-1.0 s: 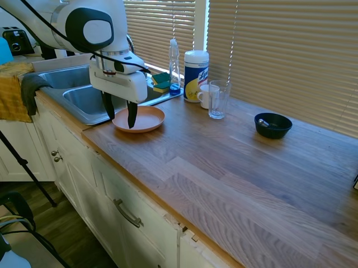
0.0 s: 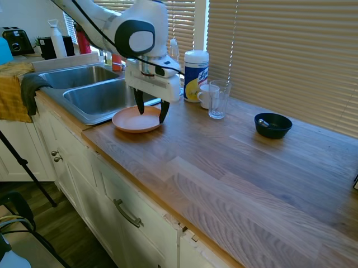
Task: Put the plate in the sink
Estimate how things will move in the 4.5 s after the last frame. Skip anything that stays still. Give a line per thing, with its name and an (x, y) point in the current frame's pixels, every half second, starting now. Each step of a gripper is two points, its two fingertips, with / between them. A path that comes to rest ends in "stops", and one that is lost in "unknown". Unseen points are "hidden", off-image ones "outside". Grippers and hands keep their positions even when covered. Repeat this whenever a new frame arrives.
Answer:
orange plate: (138, 119) (138, 119) (137, 119) (135, 118) (134, 117) (135, 115) (129, 100) (119, 87) (110, 90) hidden
gripper: (162, 121)/(144, 112) (168, 126)/(149, 117) (164, 126)/(145, 118) (162, 125)/(148, 119) (159, 123)/(154, 121) (157, 120)/(157, 120) (156, 106)/(156, 106) (143, 85)/(143, 85) (125, 80)/(125, 80) (123, 104)/(123, 104)

